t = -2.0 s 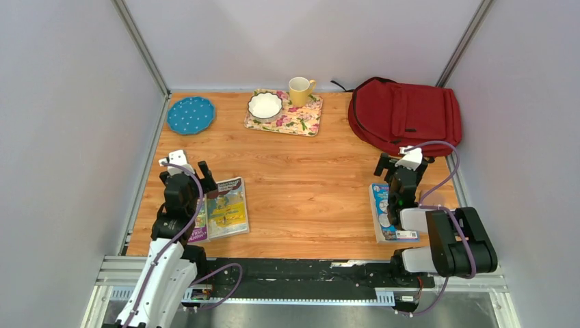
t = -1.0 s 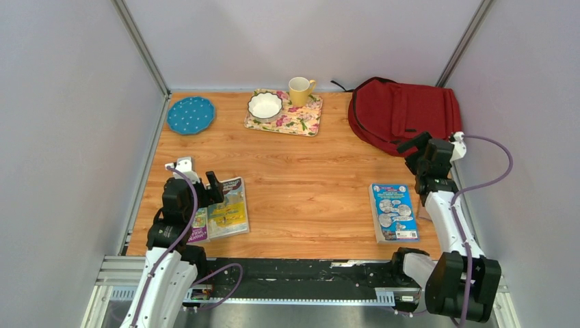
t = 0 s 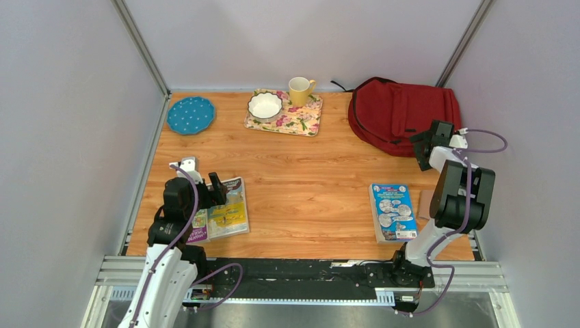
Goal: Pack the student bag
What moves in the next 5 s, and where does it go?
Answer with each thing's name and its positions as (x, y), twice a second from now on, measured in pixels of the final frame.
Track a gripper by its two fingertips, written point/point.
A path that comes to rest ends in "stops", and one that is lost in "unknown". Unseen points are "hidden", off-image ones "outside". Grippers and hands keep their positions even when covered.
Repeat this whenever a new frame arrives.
red backpack: (404, 116) (404, 116) (404, 116) (402, 111) (403, 126) (406, 130) (408, 124) (385, 122) (333, 150) (318, 172) (302, 188)
yellow book: (227, 207) (227, 207) (227, 207) (227, 207) (227, 207) (223, 206) (212, 204) stops
purple book: (189, 214) (189, 214) (189, 214) (189, 214) (189, 214) (183, 214) (170, 213) stops
robot's left gripper: (203, 190)/(225, 187) (205, 191)/(227, 188) (206, 191)/(228, 189) (210, 190)/(230, 188) (248, 194)/(265, 200) (247, 215)/(266, 215) (231, 211)/(253, 210) (233, 189)/(255, 187) (231, 187)/(252, 186) (237, 193)/(258, 193) (245, 198)/(264, 199)
robot's right gripper: (414, 142)/(421, 160) (414, 147)/(418, 155) (416, 150)/(417, 151) (416, 133)/(416, 133) (435, 115)/(435, 115) (437, 108)/(437, 108) (433, 95)/(433, 95) (412, 87)/(412, 87) (336, 137)/(336, 137) (337, 178)/(337, 178) (322, 220)/(336, 224)

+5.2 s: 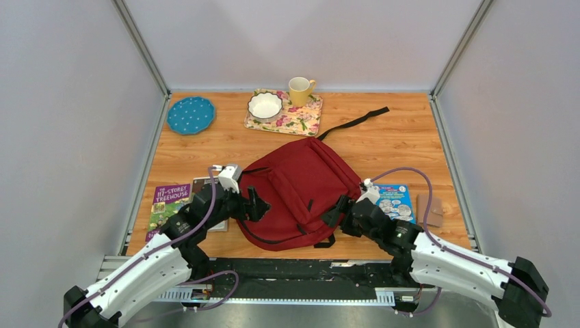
robot's left gripper: (250, 201)/(269, 205) (230, 199)/(255, 197) (220, 225)/(244, 222) (245, 221)/(250, 220) (244, 194)/(255, 195) (231, 198)/(253, 197) (270, 194)/(287, 196) (287, 207)/(302, 213) (288, 216)/(301, 221) (300, 221)/(301, 221) (302, 221)/(302, 221)
robot's right gripper: (322, 217)/(339, 222) (327, 207)/(347, 216) (329, 213)/(350, 221) (329, 213)/(350, 222) stops

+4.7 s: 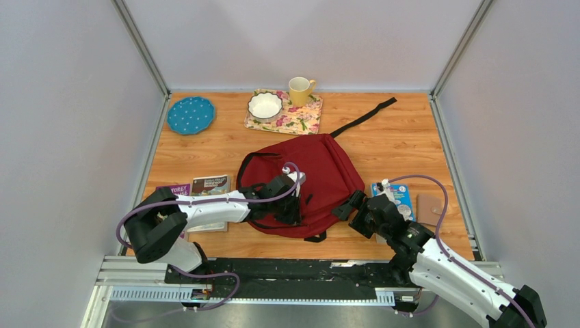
red backpack: (302, 187) (303, 184) (304, 184) (300, 187) (292, 187) (290, 184) stops
robot's left gripper: (300, 221)/(300, 221) (302, 221)/(302, 221) (295, 225)/(295, 225) (286, 242)/(286, 242) (297, 242)/(297, 242) (303, 236)/(303, 236) (304, 233)/(304, 233) (300, 227)/(300, 227) (299, 227)/(299, 227) (291, 225)/(291, 225) (274, 224)/(275, 224)
robot's right gripper: (332, 211)/(349, 223) (334, 214)/(346, 223) (348, 196)/(348, 196) (347, 201)/(347, 201) (342, 189)/(342, 189) (336, 175)/(354, 180) (334, 202)/(351, 212) (323, 217)/(337, 231) (322, 214)/(328, 221) (328, 208)/(328, 208) (335, 204)/(335, 204)

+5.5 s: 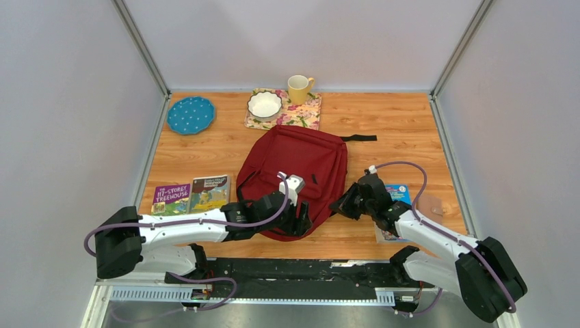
robot's left gripper: (297, 216)/(312, 224) (302, 215)/(314, 222) (306, 218)/(312, 220) (307, 223)/(307, 223) (285, 224)/(285, 224) (282, 226)/(282, 226) (308, 223)/(308, 223) (311, 226)/(311, 226) (311, 224)/(311, 224) (283, 226)/(283, 226) (263, 219)/(263, 219)
robot's right gripper: (330, 205)/(330, 205) (330, 204)/(330, 204) (330, 204)/(330, 204) (331, 205)/(331, 205) (333, 205)/(333, 205) (328, 191)/(339, 200) (329, 213)/(341, 226) (318, 217)/(330, 235) (314, 215)/(319, 223) (321, 216)/(321, 216) (328, 214)/(328, 214)

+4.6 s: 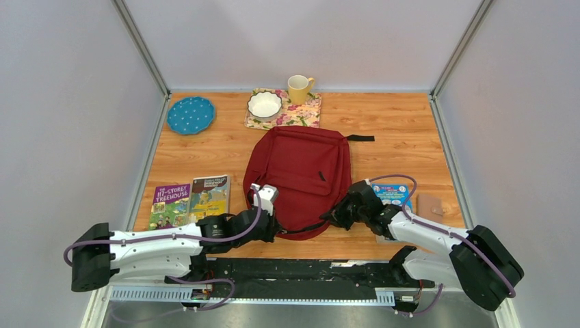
robot's left gripper: (281, 225)/(281, 225) (264, 220)/(264, 220) (293, 241)/(293, 241) (301, 234)/(301, 234) (302, 232)/(302, 232) (303, 232)/(303, 232) (276, 227)/(276, 227) (273, 222)/(273, 222) (293, 223)/(293, 223) (293, 223)/(293, 223) (266, 207)/(266, 207)
robot's right gripper: (321, 216)/(321, 216) (328, 214)/(328, 214) (329, 204)/(330, 204) (335, 200)/(353, 207) (321, 221)/(334, 236) (325, 223)/(327, 225) (337, 210)/(337, 210) (329, 209)/(339, 218) (318, 225)/(330, 242) (316, 229)/(316, 229) (320, 236)/(320, 236)

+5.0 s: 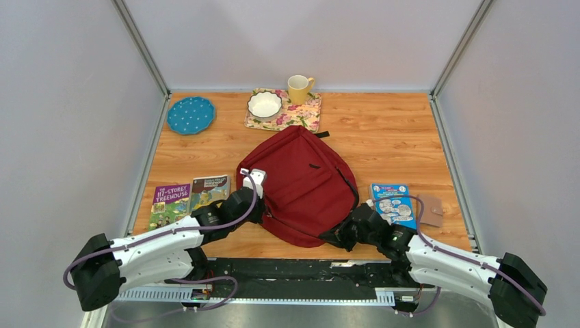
robot's left gripper: (265, 206)/(265, 206) (254, 198)/(269, 202) (224, 195)/(244, 196) (241, 196)/(260, 200) (278, 195)/(294, 206) (224, 174)/(244, 174) (172, 188)/(190, 176) (160, 209)/(173, 192) (182, 198)/(193, 185) (187, 202)/(197, 189) (192, 209)/(202, 196)
robot's right gripper: (320, 236)/(320, 236) (305, 229)/(313, 237) (291, 234)/(307, 234) (328, 212)/(346, 214) (357, 205)/(376, 212) (333, 204)/(354, 203) (272, 207)/(291, 202) (248, 215)/(265, 211) (222, 211)/(240, 210) (216, 211)/(232, 212) (220, 208)/(221, 208)

